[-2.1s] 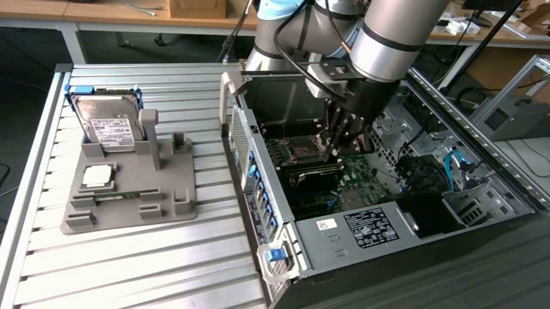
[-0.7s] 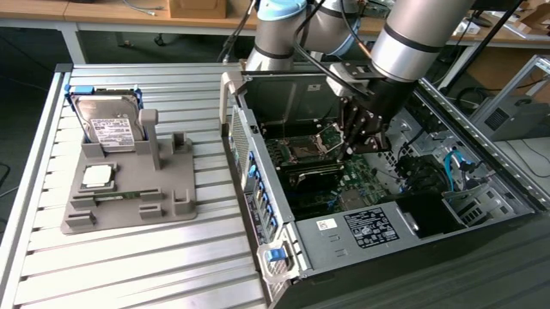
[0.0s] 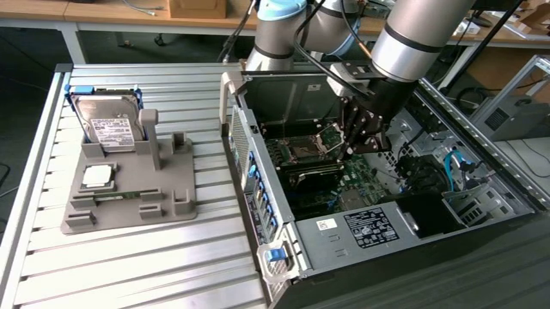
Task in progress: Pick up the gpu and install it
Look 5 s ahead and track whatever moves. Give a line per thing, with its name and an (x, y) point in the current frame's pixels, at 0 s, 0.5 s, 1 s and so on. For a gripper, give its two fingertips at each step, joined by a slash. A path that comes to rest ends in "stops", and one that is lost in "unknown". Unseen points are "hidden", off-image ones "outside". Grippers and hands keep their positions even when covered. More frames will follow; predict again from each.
gripper: (343, 157)/(343, 157) (340, 158)/(340, 158) (325, 160)/(325, 160) (314, 162)/(315, 162) (303, 162)/(304, 163) (298, 164)/(298, 165) (294, 167)/(294, 168) (291, 169)/(291, 170) stops

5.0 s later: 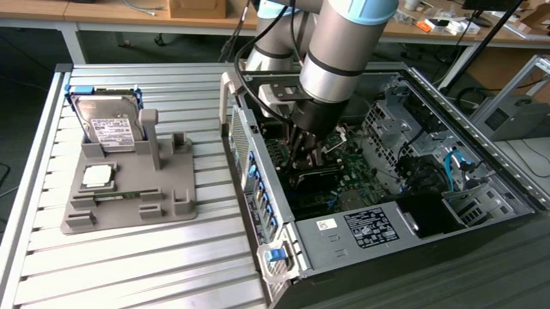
gripper: (290, 173)/(290, 173) (290, 176)/(290, 176) (290, 177)/(290, 177) (290, 177)/(290, 177) (291, 173)/(291, 173) (293, 168)/(293, 169) (286, 169)/(286, 169) (282, 166)/(282, 167) (275, 163)/(276, 164) (271, 163)/(271, 163) (267, 164)/(267, 164)

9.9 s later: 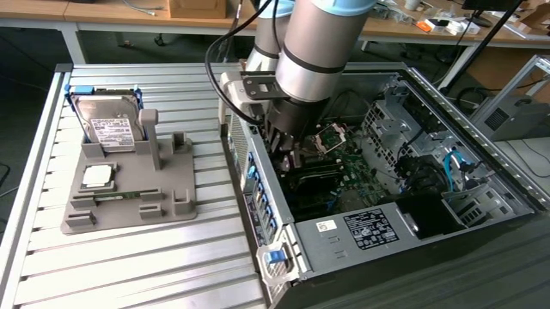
gripper: (272, 172)/(272, 172) (276, 171)/(276, 171) (283, 171)/(283, 171) (287, 171)/(287, 172) (288, 174)/(288, 174) (288, 176)/(288, 176) (287, 177)/(288, 177) (288, 178)/(288, 179) (289, 182)/(289, 182) stops

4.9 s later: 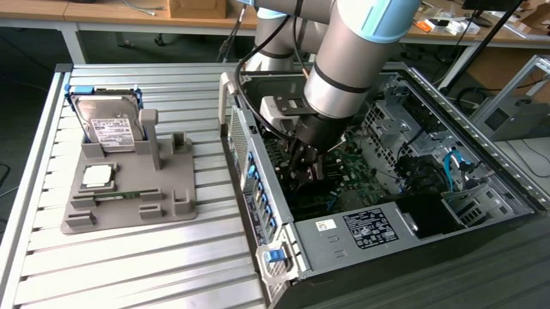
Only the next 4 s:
gripper: (290, 183)/(291, 183) (293, 182)/(293, 183) (294, 180)/(294, 181) (296, 177)/(296, 177) (304, 175)/(304, 176) (314, 174)/(314, 174) (327, 172)/(327, 172) (337, 170)/(338, 170) (347, 168)/(347, 168)

